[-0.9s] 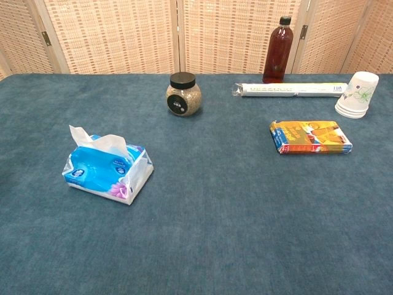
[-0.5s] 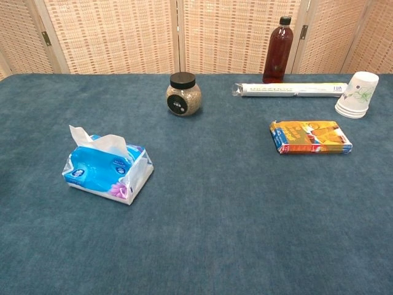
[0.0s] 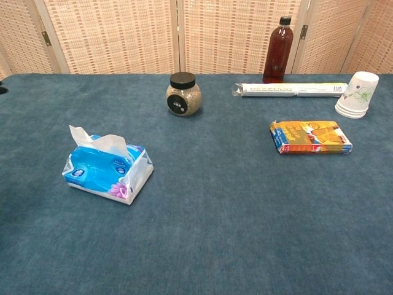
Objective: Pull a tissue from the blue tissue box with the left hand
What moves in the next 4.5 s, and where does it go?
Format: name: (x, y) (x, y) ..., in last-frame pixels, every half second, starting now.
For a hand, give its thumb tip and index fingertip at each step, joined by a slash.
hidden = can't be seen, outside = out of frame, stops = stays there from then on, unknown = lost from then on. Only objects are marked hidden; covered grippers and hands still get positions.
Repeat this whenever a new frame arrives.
blue tissue pack: (108, 170) (108, 170) (108, 170) (108, 170) (108, 170) (115, 177) (138, 196) (150, 206) stops
white tissue: (101, 142) (101, 142) (101, 142) (102, 143) (99, 143) (103, 137) (93, 96) (64, 72) (34, 141) (52, 170)
left robot hand: (0, 154)/(8, 91) (60, 162)/(96, 107) (91, 163)/(126, 113) (111, 162)/(137, 132) (111, 151)/(121, 149) (108, 119)/(113, 126) (87, 41)/(95, 45) (52, 0)/(58, 10) (0, 83)/(1, 87) outside

